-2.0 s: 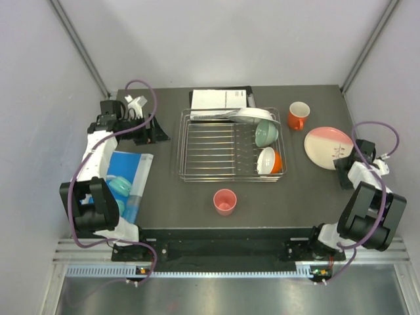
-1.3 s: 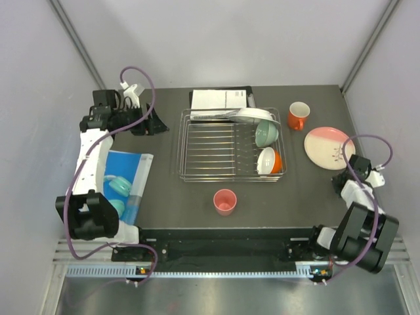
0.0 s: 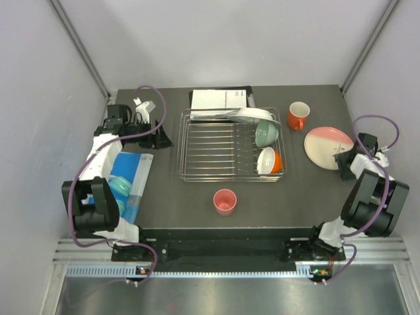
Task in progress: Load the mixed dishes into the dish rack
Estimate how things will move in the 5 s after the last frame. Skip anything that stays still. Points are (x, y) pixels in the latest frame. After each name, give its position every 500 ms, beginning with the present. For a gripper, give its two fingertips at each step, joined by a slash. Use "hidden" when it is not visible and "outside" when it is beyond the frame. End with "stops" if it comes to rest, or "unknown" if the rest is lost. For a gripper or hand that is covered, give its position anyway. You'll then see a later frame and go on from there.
pink and cream plate: (329, 148) (329, 148) (321, 150) (306, 158) (294, 170) (294, 171) (293, 171) (293, 171) (293, 171) (294, 169) (296, 167)
wire dish rack: (232, 144) (232, 144) (232, 144) (231, 145) (227, 146) (226, 146) (226, 146) (226, 146) (226, 146) (225, 143) (224, 138)
white deep plate: (251, 116) (251, 116) (251, 116) (251, 118) (250, 123) (248, 122) (247, 122) (247, 122) (247, 122) (244, 118) (241, 113)
green bowl: (266, 133) (266, 133) (266, 133) (266, 136) (264, 142) (264, 142) (264, 142) (264, 142) (264, 142) (261, 138) (259, 132)
orange and white bowl: (269, 161) (269, 161) (269, 161) (267, 163) (263, 167) (262, 167) (262, 167) (262, 167) (262, 167) (262, 161) (262, 155)
robot's left gripper: (161, 144)/(174, 145) (160, 143)/(172, 144) (160, 143)/(171, 143) (159, 141)/(171, 141) (159, 139)/(170, 139) (158, 142)/(170, 142) (156, 145)/(168, 146) (156, 151)/(169, 152) stops
robot's right gripper: (338, 163)/(342, 175) (339, 166)/(342, 175) (337, 170)/(337, 170) (309, 183)/(309, 183) (288, 207)/(288, 207) (288, 167)/(291, 169) (282, 157)/(285, 158) (284, 148)/(290, 151) (280, 152)/(285, 154) (278, 152)/(278, 152) (272, 139)/(277, 141)

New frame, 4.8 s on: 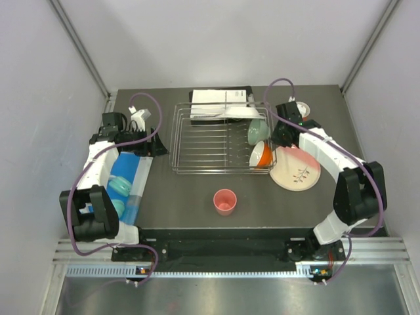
pink and cream plate: (295, 167) (298, 167) (303, 167) (303, 167) (303, 167) (303, 167) (291, 179) (285, 203) stops
wire dish rack: (223, 138) (226, 138) (232, 140) (232, 140) (232, 140) (232, 140) (225, 140) (221, 140) stops
green bowl: (259, 132) (261, 132) (267, 135) (267, 135) (267, 135) (267, 135) (262, 139) stops
orange and white bowl: (261, 155) (264, 155) (270, 157) (270, 157) (270, 157) (270, 157) (258, 164) (254, 165) stops
robot's left gripper: (157, 152)/(169, 152) (154, 145)/(166, 146) (157, 123)/(170, 129) (193, 141)/(202, 154) (220, 160)/(226, 176) (217, 169)/(224, 184) (223, 167)/(230, 182) (227, 169)/(234, 184) (240, 179)/(244, 196) (248, 194)/(253, 209) (256, 186)/(261, 200)
robot's right gripper: (275, 142)/(275, 142) (282, 144)/(295, 152) (304, 152)/(315, 162) (314, 132)/(325, 141) (313, 146)/(323, 154) (315, 148)/(324, 154) (301, 155)/(310, 160) (296, 179)/(307, 184) (294, 160)/(306, 167) (297, 178)/(308, 186) (301, 179)/(312, 187)

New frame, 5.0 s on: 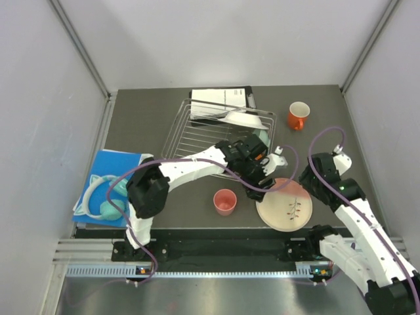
pink and cream plate: (284, 204) (284, 204) (284, 204) (284, 204) (284, 204) (284, 204) (283, 204) (267, 199) (261, 197) (258, 195) (253, 193)
wire dish rack: (221, 140) (219, 134) (219, 132) (220, 132) (220, 130) (220, 128) (220, 127) (220, 126) stops
white deep plate: (243, 120) (239, 109) (239, 108) (238, 107) (238, 106) (236, 104) (236, 104) stops
green bowl: (259, 141) (257, 128) (257, 127) (257, 126) (256, 124) (255, 122) (255, 121) stops
orange and white bowl: (253, 165) (258, 148) (258, 147) (259, 146) (259, 144) (259, 142) (259, 141) stops
robot's left gripper: (256, 186)/(261, 200) (262, 170)/(268, 183) (245, 190)/(251, 202) (253, 185)/(259, 197) (261, 179)/(268, 191) (254, 179)/(261, 192) (252, 178)/(259, 191) (238, 173)/(244, 185) (234, 172)/(239, 183) (233, 172)/(238, 181) (234, 171)/(238, 179)
robot's right gripper: (301, 179)/(312, 187) (306, 186)/(318, 195) (305, 195)/(319, 205) (300, 200)/(320, 212) (293, 199)/(311, 211) (294, 190)/(308, 208) (301, 187)/(314, 208) (296, 190)/(312, 208) (279, 193)/(296, 208) (274, 190)/(285, 200) (278, 198)/(278, 198)

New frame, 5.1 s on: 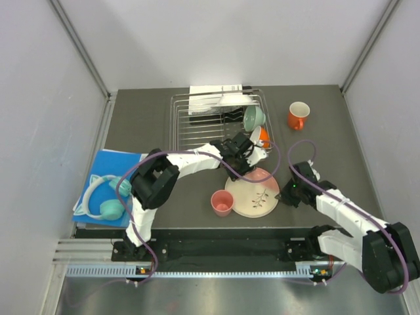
pink and cream plate: (252, 192) (252, 188) (252, 184) (247, 186) (245, 186) (246, 182) (244, 175) (243, 163) (229, 136) (223, 107) (225, 111)
wire dish rack: (220, 123) (219, 119) (217, 113) stops
white deep plate: (235, 100) (234, 95) (233, 89) stops
green bowl: (254, 118) (253, 113) (251, 106) stops
orange and white bowl: (259, 138) (257, 133) (253, 126) stops
robot's left gripper: (234, 171)/(238, 179) (231, 169)/(235, 177) (222, 170)/(228, 175) (225, 174)/(231, 178) (229, 174)/(233, 178) (228, 174)/(228, 174) (226, 165)/(227, 166) (225, 152)/(226, 154) (208, 124)/(209, 126) (204, 103)/(206, 106) (210, 106)/(211, 108)
robot's right gripper: (278, 198)/(278, 198) (278, 191)/(278, 191) (278, 187)/(278, 187) (272, 180)/(272, 180) (266, 173)/(266, 173) (271, 171)/(271, 171) (264, 167)/(270, 167) (262, 150)/(279, 151) (288, 132)/(309, 137) (283, 140)/(304, 145) (278, 144)/(299, 149)

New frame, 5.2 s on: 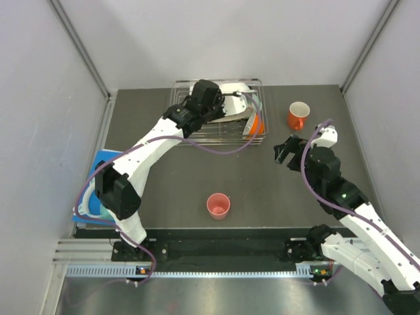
pink and cream plate: (226, 113) (228, 117) (228, 119) (228, 119) (228, 119) (228, 119) (228, 119) (228, 119) (228, 119) (229, 122) (232, 134)
wire dish rack: (217, 113) (217, 113) (217, 113) (217, 113) (217, 113) (217, 113) (217, 113) (217, 113) (218, 113) (219, 116) (221, 127)
white deep plate: (233, 89) (233, 89) (233, 89) (233, 89) (233, 89) (233, 89) (233, 89) (233, 89) (233, 89) (235, 91) (237, 103)
green bowl: (251, 106) (251, 106) (251, 106) (251, 106) (251, 106) (251, 106) (251, 106) (251, 106) (251, 106) (252, 109) (256, 121)
orange and white bowl: (253, 126) (253, 126) (253, 126) (253, 126) (253, 126) (253, 126) (253, 126) (253, 126) (253, 127) (254, 130) (258, 143)
robot's left gripper: (212, 104)/(212, 107) (215, 107)/(216, 109) (217, 112)/(217, 115) (218, 101)/(222, 124) (185, 83)/(200, 104) (158, 103)/(177, 112) (157, 105)/(176, 111) (163, 109)/(176, 114) (172, 116)/(174, 116) (173, 117)/(175, 117) (174, 129)/(176, 129)
robot's right gripper: (276, 146)/(297, 151) (276, 149)/(296, 154) (276, 150)/(296, 155) (276, 151)/(295, 156) (272, 145)/(287, 149) (271, 118)/(284, 123) (263, 117)/(273, 121) (265, 120)/(265, 120) (265, 120)/(265, 120) (266, 123)/(266, 123) (270, 136)/(270, 136)

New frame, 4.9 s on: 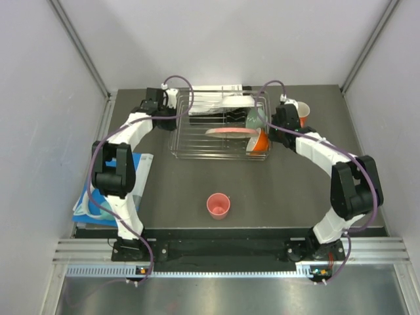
pink and cream plate: (232, 133) (234, 144) (237, 153) (239, 156) (240, 158) stops
wire dish rack: (220, 125) (222, 136) (225, 144) (227, 146) (228, 148) stops
white deep plate: (237, 102) (239, 113) (241, 120) (243, 122) (244, 124) stops
green bowl: (256, 119) (259, 130) (261, 138) (263, 140) (265, 143) stops
orange and white bowl: (257, 141) (261, 154) (264, 161) (265, 164) (267, 166) stops
orange mug: (298, 116) (298, 116) (298, 116) (298, 116) (298, 116) (298, 116) (298, 116) (298, 116) (298, 119) (292, 111) (283, 85)
robot's left gripper: (174, 127)/(176, 127) (174, 137)/(176, 138) (176, 147)/(178, 148) (179, 149)/(181, 150) (179, 153)/(181, 153) (173, 151)/(191, 158) (165, 138)/(185, 145) (152, 121)/(174, 128) (150, 117)/(173, 123) (161, 94)/(183, 99) (198, 98)/(202, 99)
robot's right gripper: (269, 135)/(269, 135) (273, 147)/(273, 147) (276, 153)/(276, 153) (279, 157)/(279, 157) (280, 157)/(283, 158) (279, 140)/(301, 147) (298, 103)/(316, 112) (307, 114)/(322, 122) (306, 118)/(308, 119) (295, 119)/(296, 120) (280, 74)/(280, 75)

